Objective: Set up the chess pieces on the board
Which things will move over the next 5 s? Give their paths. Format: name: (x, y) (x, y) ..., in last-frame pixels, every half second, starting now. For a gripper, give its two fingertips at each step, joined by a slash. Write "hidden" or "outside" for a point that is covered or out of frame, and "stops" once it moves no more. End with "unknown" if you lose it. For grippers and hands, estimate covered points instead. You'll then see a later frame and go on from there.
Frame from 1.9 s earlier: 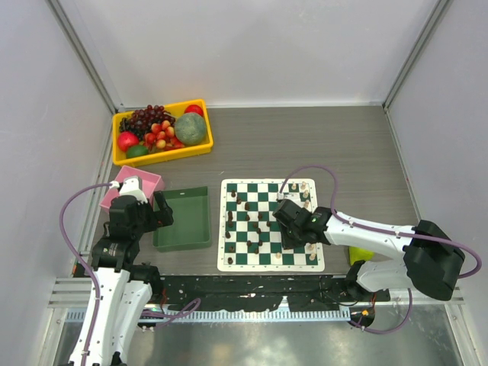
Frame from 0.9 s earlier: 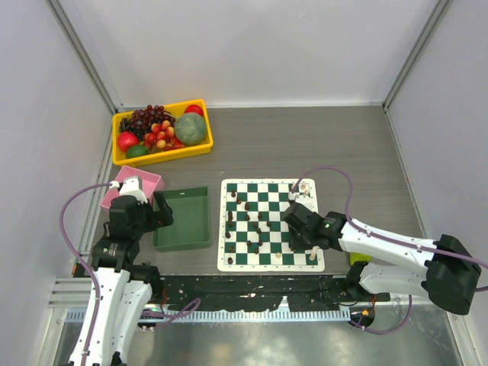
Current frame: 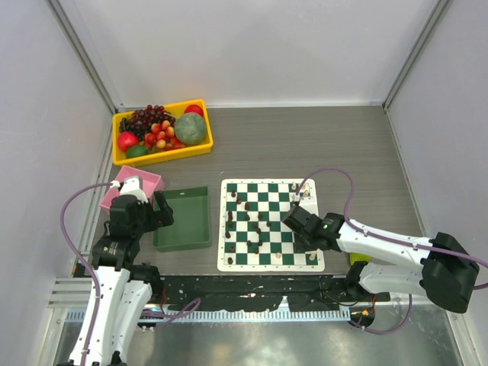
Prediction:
robot's right gripper: (298, 246)/(301, 246) (297, 246)/(302, 245) (292, 241)/(302, 240) (279, 250)/(289, 248) (273, 252)/(281, 250) (273, 254)/(280, 252) (275, 255)/(280, 253) (281, 251)/(285, 250) (298, 257)/(302, 256) stops

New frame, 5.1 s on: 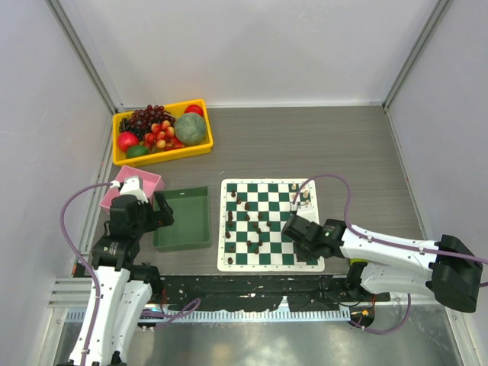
robot's right gripper: (298, 257)/(302, 256) (292, 245)/(300, 243) (285, 210)/(304, 208) (256, 194)/(273, 190) (232, 190)/(245, 185) (227, 193)/(237, 189) (228, 192)/(236, 189) (229, 192)/(237, 190) (231, 192)/(234, 190) (229, 186)/(233, 185) (231, 185)/(234, 184)

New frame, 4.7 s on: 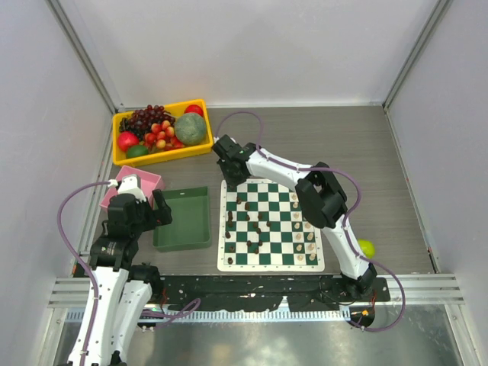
robot's right gripper: (231, 186)/(234, 185) (230, 186)/(234, 184) (227, 188)/(238, 184) (233, 187)/(245, 183) (235, 196)/(243, 192) (237, 200)/(243, 197) (235, 196)/(238, 195) (232, 194)/(235, 193) stops

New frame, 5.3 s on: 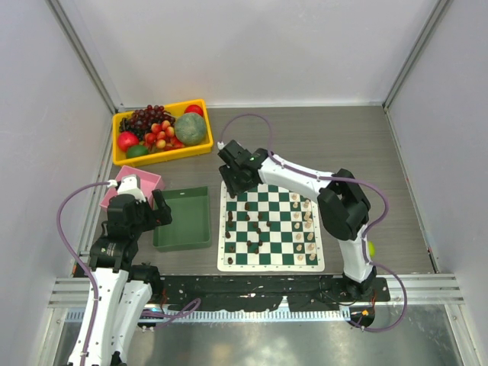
dark chess piece: (247, 206) (247, 206) (247, 206) (247, 206) (244, 206) (236, 204) stops
robot's right gripper: (232, 194)/(244, 189) (241, 203)/(252, 198) (244, 203)/(249, 201) (244, 204)/(249, 202) (244, 205)/(248, 204) (232, 201)/(235, 200) (230, 201)/(233, 199) (230, 203)/(234, 202) (229, 204)/(235, 201) (229, 198)/(238, 194) (231, 210)/(241, 206)

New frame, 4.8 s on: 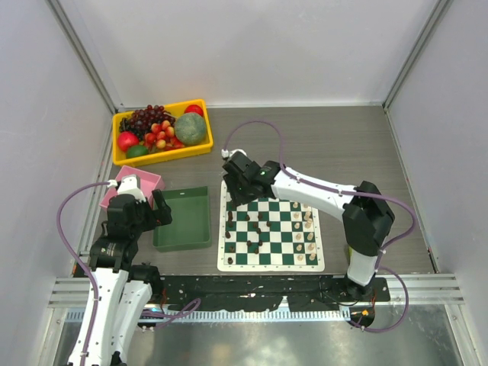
robot's right gripper: (234, 202)/(244, 198) (226, 229)/(236, 224) (225, 242)/(235, 236) (228, 247)/(236, 242) (228, 248)/(234, 245) (229, 248)/(232, 246) (229, 246)/(232, 244) stops

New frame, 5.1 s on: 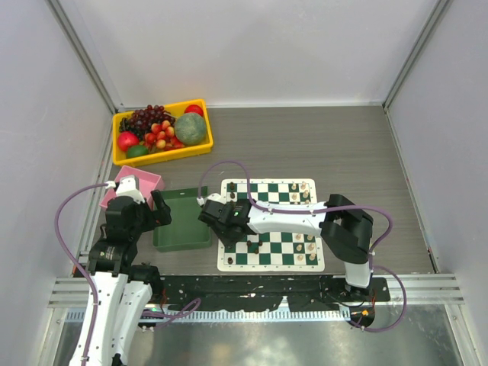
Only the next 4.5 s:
robot's right gripper: (228, 243)/(230, 241) (226, 245)/(232, 240) (223, 240)/(234, 232) (222, 235)/(231, 229) (226, 233)/(232, 229) (228, 232)/(231, 230) (229, 232)/(232, 230) (229, 232)/(233, 230) (226, 233)/(234, 228) (227, 212)/(237, 207)

